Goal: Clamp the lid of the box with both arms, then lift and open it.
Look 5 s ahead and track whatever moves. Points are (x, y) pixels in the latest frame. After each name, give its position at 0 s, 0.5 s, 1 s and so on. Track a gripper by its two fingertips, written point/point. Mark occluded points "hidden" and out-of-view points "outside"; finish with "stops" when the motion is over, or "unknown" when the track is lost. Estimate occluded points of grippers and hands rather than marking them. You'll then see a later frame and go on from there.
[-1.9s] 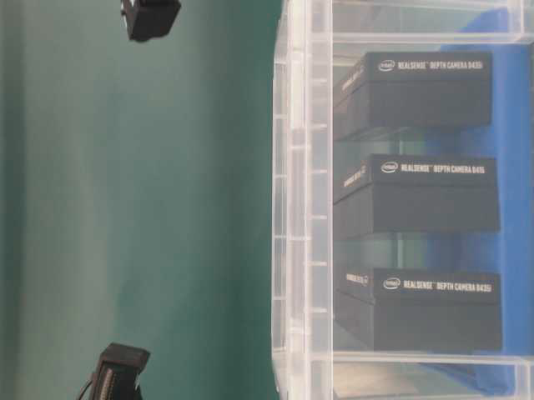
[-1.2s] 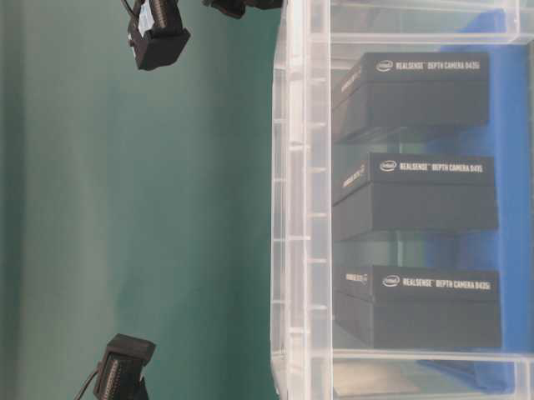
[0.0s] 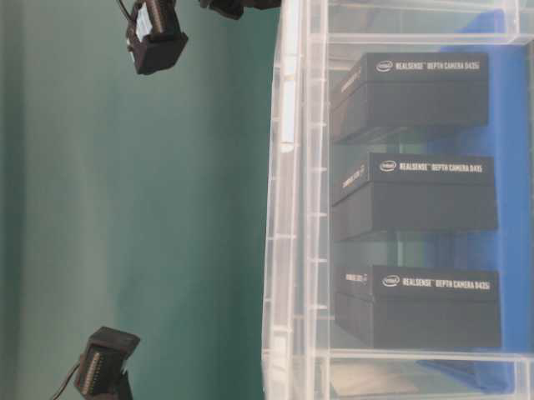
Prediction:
clear plastic box lid: (285, 197) (245, 198) (226, 198) (226, 199) (227, 200) (226, 200) (228, 201) (231, 201) (274, 200) (395, 200) (473, 197)
right gripper: (290, 4)/(295, 2) (236, 4)/(243, 1) (219, 3)/(225, 1) outside outside outside outside outside outside outside outside

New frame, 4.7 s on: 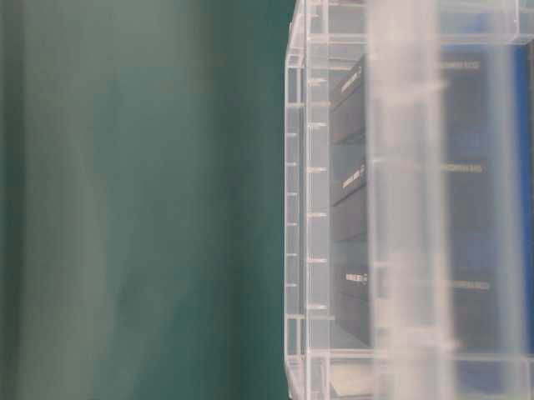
clear plastic box lid: (446, 200) (493, 195) (531, 192) hidden hidden hidden hidden hidden hidden hidden hidden
right gripper: outside outside outside outside outside outside outside (89, 10)/(101, 3) (143, 22)/(153, 15) (190, 33)/(201, 25) (161, 17)/(171, 11)
left gripper: outside outside outside outside outside outside outside (78, 392)/(89, 398) (108, 394)/(117, 398) (151, 398)/(155, 398) outside

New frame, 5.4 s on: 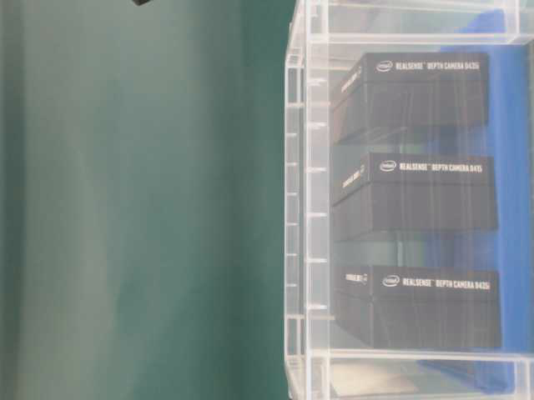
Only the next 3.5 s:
right gripper: (139, 5)/(149, 1) (140, 2)/(146, 0) (146, 2)/(152, 0) (149, 1)/(154, 0) (152, 1)/(157, 0) (159, 4)/(167, 0) stops

